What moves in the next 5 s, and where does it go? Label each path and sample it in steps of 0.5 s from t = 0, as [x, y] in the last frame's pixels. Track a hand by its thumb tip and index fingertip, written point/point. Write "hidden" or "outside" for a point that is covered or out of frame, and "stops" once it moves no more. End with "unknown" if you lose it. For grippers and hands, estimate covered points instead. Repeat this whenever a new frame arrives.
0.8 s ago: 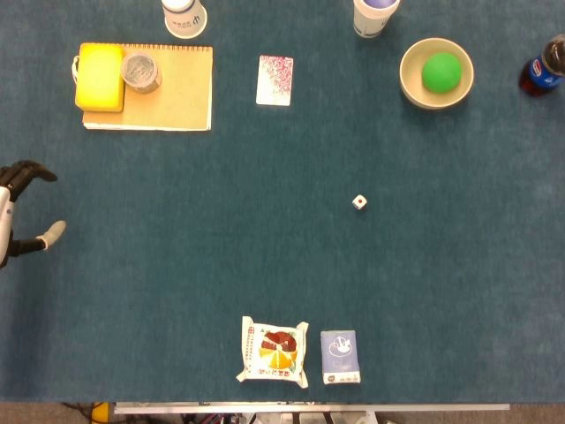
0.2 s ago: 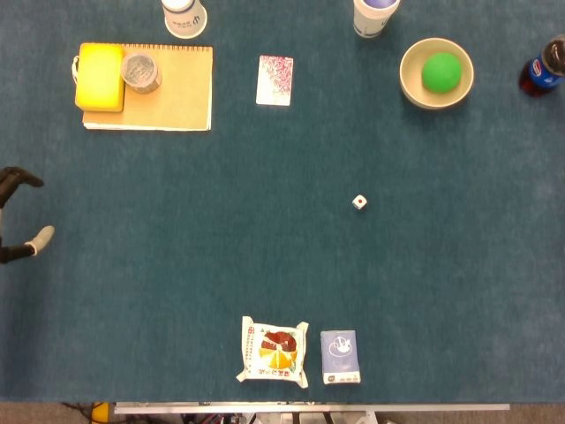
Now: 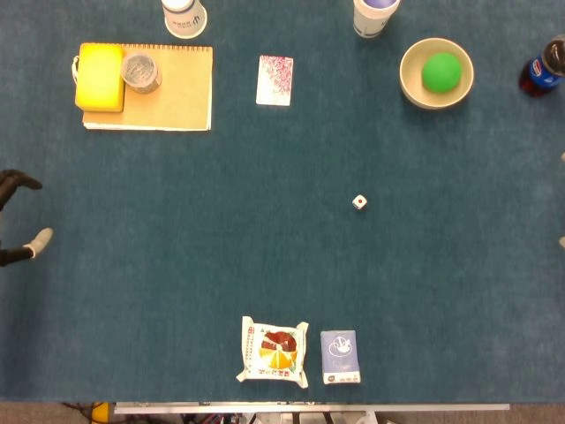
left robot hand: [49, 231]/[41, 186] [51, 231]/[43, 188] [50, 232]/[41, 189] [46, 233]/[36, 190] [39, 234]/[29, 191] [39, 236]/[28, 192] [37, 237]/[25, 194] [34, 240]/[22, 197] [33, 241]/[21, 199] stops
right robot hand: [561, 241]/[562, 157] [535, 190]/[513, 140] [489, 165]/[459, 137] [436, 161]/[407, 146] [405, 174]/[378, 165] [394, 187]/[366, 180] [388, 199]/[358, 195] [380, 213]/[351, 210] [384, 218]/[356, 215] [384, 216]/[357, 213] [388, 210]/[362, 207]

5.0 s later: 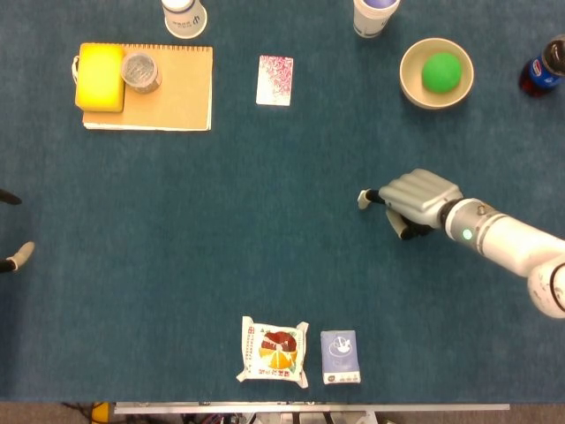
small white die: [364, 197] [366, 189] [365, 184] [365, 184] [365, 184] [365, 184] [364, 183] [360, 182] [355, 182] stops
left robot hand: [32, 244]/[20, 202] [33, 245]/[20, 202] [34, 246]/[22, 204] [34, 247]/[22, 205] [34, 247]/[22, 206] [33, 248]/[21, 206] [32, 249]/[19, 207] [30, 250]/[18, 208] [29, 250]/[18, 209] [38, 248]/[27, 205] [66, 234]/[59, 191]
right robot hand: [388, 210]/[362, 207] [395, 202]/[368, 196] [406, 188]/[379, 180] [405, 184]/[377, 176] [406, 187]/[378, 179] [404, 190]/[377, 184] [400, 190]/[374, 184] [394, 187]/[366, 181] [391, 184]/[361, 178] [426, 176]/[393, 163] [475, 166]/[441, 144]

